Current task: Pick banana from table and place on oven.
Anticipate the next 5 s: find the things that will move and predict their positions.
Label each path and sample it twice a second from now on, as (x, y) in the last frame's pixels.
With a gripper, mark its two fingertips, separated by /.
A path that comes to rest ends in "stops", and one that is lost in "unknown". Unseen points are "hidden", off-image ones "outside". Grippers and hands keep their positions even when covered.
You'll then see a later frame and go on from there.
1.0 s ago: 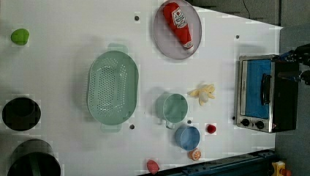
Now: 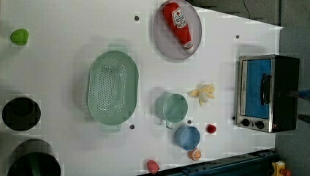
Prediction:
peeled toy banana: (203, 94) (203, 94) (203, 94) (203, 97) (204, 98) (217, 92) (252, 80) (288, 82) (305, 92) (302, 101) (292, 99)
black robot gripper: (281, 94)/(294, 115) (224, 93)/(235, 111) (215, 87)/(225, 103) (205, 94)/(214, 105) (198, 97)/(207, 104) (212, 91)/(221, 97) (246, 79)/(257, 87) (284, 80)/(296, 88) (302, 90)/(309, 97) (298, 99)/(308, 106) (289, 96)/(298, 104)

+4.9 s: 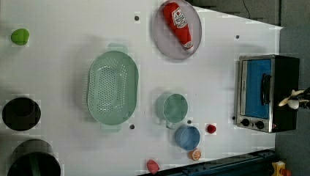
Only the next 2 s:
peeled toy banana: (293, 100) (291, 96) (290, 95) stops
black robot gripper: (289, 98)/(299, 105) (290, 90)/(297, 104) (287, 91)/(296, 108) (284, 92)/(295, 112) (282, 93)/(294, 116)

